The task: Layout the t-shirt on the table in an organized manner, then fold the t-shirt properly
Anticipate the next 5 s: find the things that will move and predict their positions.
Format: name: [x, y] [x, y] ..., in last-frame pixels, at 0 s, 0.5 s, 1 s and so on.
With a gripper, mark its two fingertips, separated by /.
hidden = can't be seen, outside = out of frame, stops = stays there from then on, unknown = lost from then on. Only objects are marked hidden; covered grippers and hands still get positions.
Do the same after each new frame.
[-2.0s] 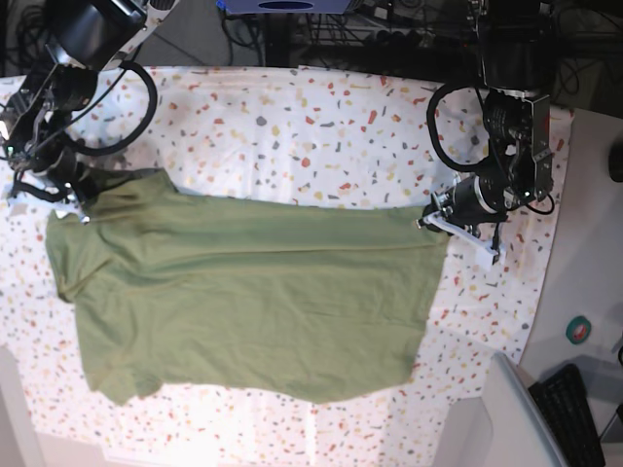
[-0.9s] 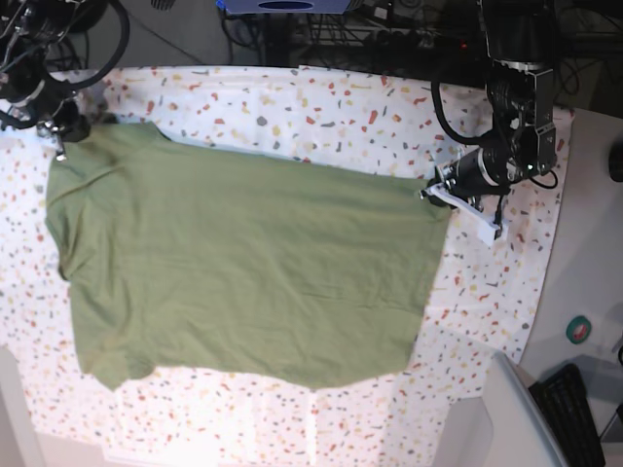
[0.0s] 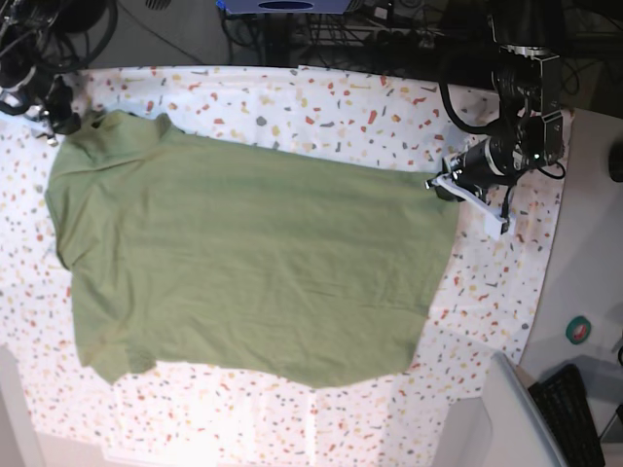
green t-shirt: [240, 256] [240, 256] [240, 256] [239, 259] [237, 269] [216, 372] [156, 455] [191, 352] [223, 262] [237, 232] [237, 228]
robot's left gripper: [442, 194]/[441, 194] [443, 195]/[442, 195] [443, 194]/[442, 194] [443, 193]/[442, 194] [438, 232]/[437, 232] [384, 459]/[382, 460] outside [368, 329]/[366, 329] [408, 193]/[407, 193] [439, 153]/[438, 153] [420, 164]/[419, 164]
robot's right gripper: [64, 131]/[60, 108] [81, 134]/[72, 114] [87, 139]/[80, 125] [98, 140]/[95, 134] [52, 186]/[51, 185] outside outside [5, 291]/[4, 290] [47, 164]/[46, 163] [52, 116]/[52, 116] [54, 156]/[53, 155]

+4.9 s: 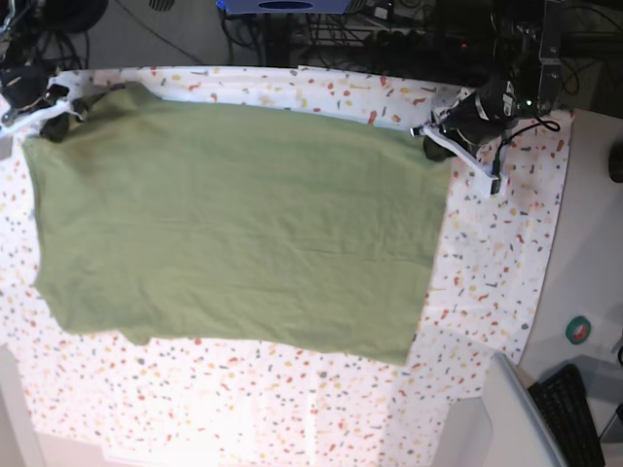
green t-shirt: [237, 225] [237, 241] [239, 252] [241, 259] stops
robot's left gripper: [430, 155]/[429, 155] [423, 188]/[422, 188] [425, 196]/[424, 197] [440, 204]/[439, 205] [441, 222]/[440, 223] [441, 232]/[440, 233] [453, 234]/[432, 247] [462, 263]/[437, 285] [501, 168]/[480, 185] [466, 183]/[445, 199] [462, 207]/[442, 224]
robot's right gripper: [54, 142]/[53, 141] [51, 198]/[50, 197] [51, 215]/[50, 214] [74, 235]/[73, 234] [75, 240]/[74, 240] [74, 243]/[73, 243] [77, 237]/[76, 236] [21, 244]/[5, 226] [52, 150]/[44, 130] [75, 157]/[71, 135] [74, 182]/[70, 158]

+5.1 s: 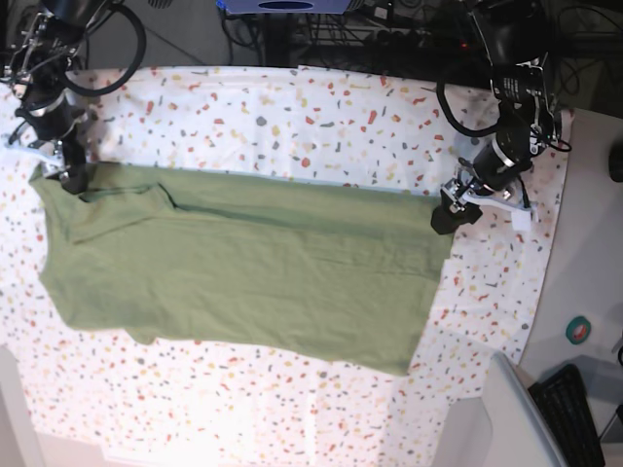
green t-shirt: [242, 264] [242, 262] [242, 253] [247, 230] [252, 204] [258, 178] [273, 176] [278, 175] stops
robot's left gripper: [460, 209]/[441, 227] [432, 212]/[431, 213] [442, 209]/[441, 210] [454, 182]/[453, 183] [460, 128]/[459, 129] [462, 124]/[461, 125] [500, 116]/[483, 138] [566, 135]/[551, 159] [526, 184]/[526, 184] [522, 176]/[522, 176] [523, 175]/[523, 175]
robot's right gripper: [72, 186]/[69, 163] [61, 177]/[60, 171] [59, 168]/[59, 166] [51, 144]/[51, 143] [57, 112]/[57, 111] [55, 99]/[55, 97] [47, 111]/[45, 93] outside [88, 238]/[64, 237] [95, 275]/[71, 272] [107, 265]/[84, 261]

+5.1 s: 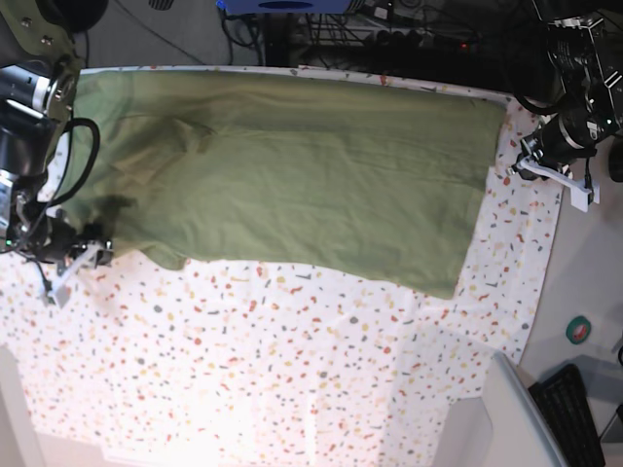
robot's left gripper: [523, 175]/[523, 175] [522, 175]/[522, 175] [523, 181]/[523, 181] [523, 181]/[523, 181] [523, 180]/[522, 180] [522, 179]/[522, 179] [523, 187]/[523, 188] [493, 281]/[454, 299] [458, 294]/[416, 307] [458, 291]/[417, 304] [438, 295]/[436, 295]
robot's right gripper: [106, 264]/[86, 260] [84, 269]/[83, 268] [96, 215]/[95, 215] [99, 158]/[81, 154] [74, 206]/[50, 200] [99, 201]/[73, 193] [91, 198]/[91, 198] [92, 199]/[91, 198] [91, 199]/[91, 198] [91, 199]/[91, 199] [100, 207]/[99, 207]

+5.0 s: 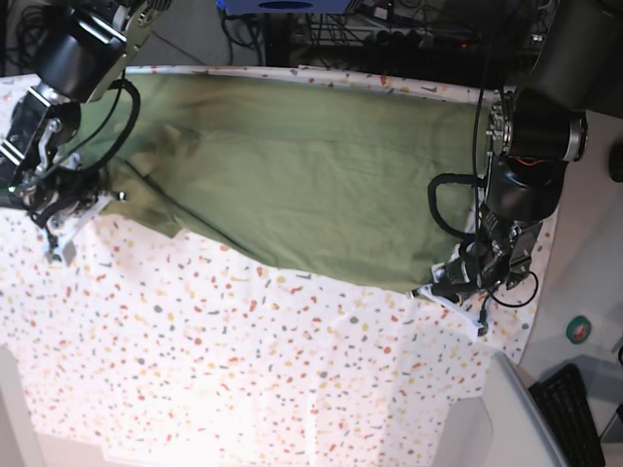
green t-shirt: [282, 175] [278, 185] [275, 186] [271, 190] [269, 197] [273, 198] [272, 196] [265, 191] [260, 184] [259, 175] [261, 166]
robot's left gripper: [438, 295]/[436, 295] [448, 308]/[446, 309] [451, 303]/[450, 303] [450, 296]/[449, 296] [450, 304]/[448, 304] [464, 301]/[462, 301] [456, 284]/[454, 285] [454, 264]/[452, 264] [466, 239]/[464, 239] [473, 241]/[471, 241] [475, 222]/[473, 222]
robot's right gripper: [100, 207]/[99, 207] [92, 270]/[91, 270] [103, 294]/[102, 294] [90, 304]/[89, 303] [96, 302]/[95, 302] [115, 324]/[114, 324] [111, 305]/[110, 305] [87, 306]/[87, 306] [76, 285]/[76, 285] [63, 248]/[62, 248] [55, 223]/[54, 223]

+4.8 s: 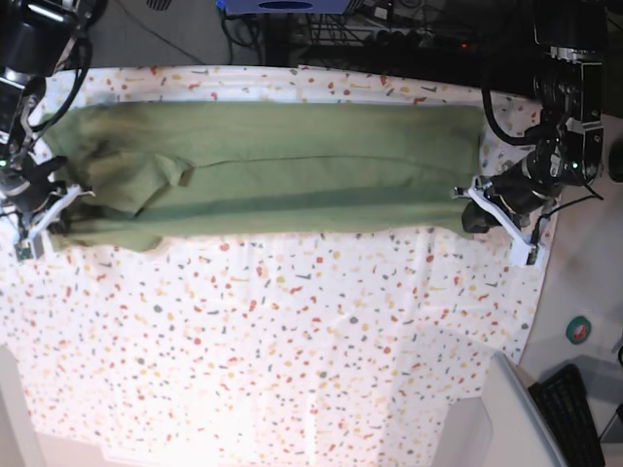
green t-shirt: [261, 169] [261, 161] [263, 153] [265, 150] [265, 149] [263, 146] [263, 144] [263, 144] [254, 156] [245, 168] [247, 168]
robot's left gripper: [470, 229]/[469, 229] [472, 217]/[470, 217] [474, 194]/[472, 194] [472, 179]/[470, 179] [475, 173]/[473, 173] [467, 164]/[465, 164] [488, 172]/[453, 165] [451, 158]/[451, 158] [421, 181]/[421, 181] [424, 195]/[423, 195] [500, 200]/[483, 204]
robot's right gripper: [61, 237]/[60, 237] [59, 204]/[59, 204] [64, 187]/[63, 187] [68, 170]/[67, 170] [71, 166]/[70, 167] [72, 149]/[71, 149] [51, 148]/[29, 150] [59, 175]/[58, 175] [62, 183]/[62, 183] [49, 200]/[49, 200] [45, 213]/[44, 212]

